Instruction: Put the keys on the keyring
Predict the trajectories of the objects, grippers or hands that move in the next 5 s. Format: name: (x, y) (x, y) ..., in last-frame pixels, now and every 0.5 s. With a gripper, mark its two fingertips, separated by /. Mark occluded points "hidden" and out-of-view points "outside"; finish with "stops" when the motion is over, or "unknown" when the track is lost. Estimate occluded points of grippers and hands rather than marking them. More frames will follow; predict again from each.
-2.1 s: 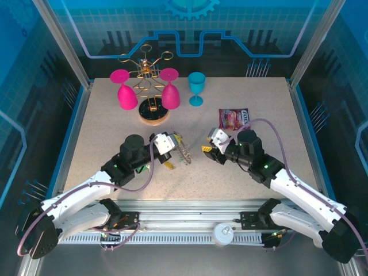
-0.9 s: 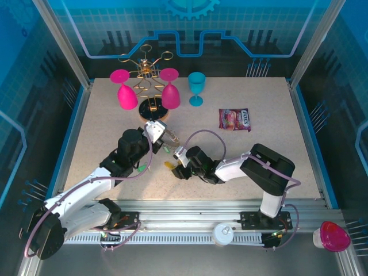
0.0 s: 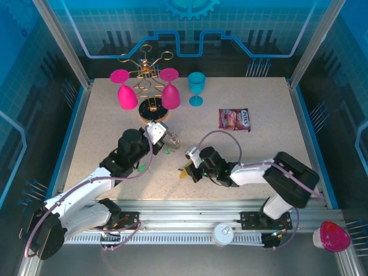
large metal keyring: (171, 140) (177, 155) (180, 165) stops
key with yellow tag: (183, 173) hidden (204, 168) (202, 166) (202, 166) (202, 166) (202, 166) (202, 166) (204, 166) (197, 162) (189, 166)
key with green tag: (168, 151) (173, 152) (180, 158) (182, 161) (182, 161) (182, 161) (182, 161) (182, 161) (182, 161) (179, 164) (179, 170)
robot's left gripper: (164, 128)/(164, 129) (173, 142)/(173, 143) (179, 160)/(179, 161) (179, 161)/(179, 161) (180, 162)/(180, 162) (180, 162)/(180, 162) (180, 162)/(180, 162) (180, 162)/(180, 162) (179, 160)/(179, 160) stops
robot's right gripper: (186, 168)/(186, 167) (213, 165)/(213, 165) (209, 170)/(210, 169) (204, 169)/(211, 166) (207, 171)/(214, 169) (206, 171)/(210, 170) (206, 170)/(209, 170) (207, 171)/(208, 170) (205, 164)/(206, 164) (200, 160)/(200, 160) (189, 165)/(189, 164)

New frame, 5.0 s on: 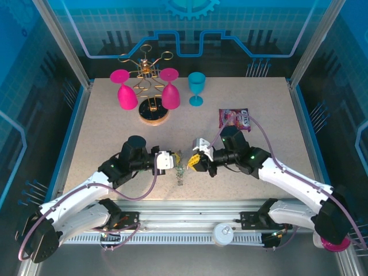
key with yellow tag: (189, 166) (185, 164) (185, 162) (185, 159) (185, 157) (185, 156) (185, 156) (184, 155) (184, 155) (182, 158) (182, 158)
robot's right gripper: (189, 165)/(189, 164) (185, 162)/(185, 162) (185, 159)/(185, 159) (184, 156)/(184, 156) (184, 154)/(184, 154) (184, 153)/(184, 153) (184, 154)/(184, 153) (183, 153)/(184, 153) (183, 152)/(184, 150) (192, 154)/(194, 146) (188, 158)/(188, 150)

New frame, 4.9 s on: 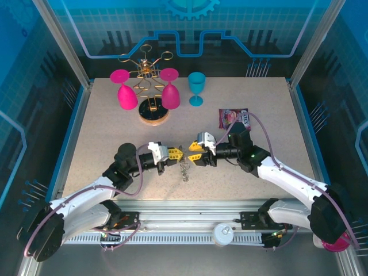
key with green tag: hidden hidden hidden (185, 173) hidden hidden (193, 169) hidden (184, 172) hidden (194, 174)
robot's right gripper: (189, 158)/(189, 150) (185, 154)/(185, 154) (183, 152)/(183, 151) (183, 157)/(183, 153) (187, 157)/(187, 150) (187, 153)/(187, 152) (187, 155)/(188, 149) (186, 154)/(186, 149) (186, 152)/(186, 152) (186, 151)/(186, 151) (190, 153)/(190, 146)

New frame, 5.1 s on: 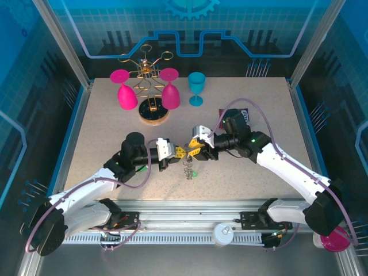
key with green tag: (194, 174) (187, 180) hidden (187, 176) (188, 176) (190, 176) (191, 174) (190, 173) (188, 167) hidden hidden

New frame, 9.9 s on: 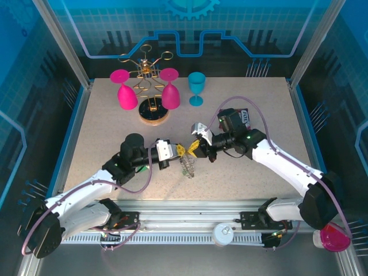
key with green tag: (185, 172) (195, 170) (174, 171) (190, 172) (183, 169) hidden (183, 174) hidden hidden (180, 172) (182, 171)
robot's right gripper: (190, 151)/(190, 151) (189, 154)/(190, 147) (190, 150)/(190, 149) (189, 151)/(189, 151) (193, 154)/(195, 147) (191, 154)/(191, 150) (191, 153)/(191, 153) (190, 154)/(192, 146) (190, 162)/(192, 153) (188, 155)/(189, 152) (193, 152)/(193, 151)

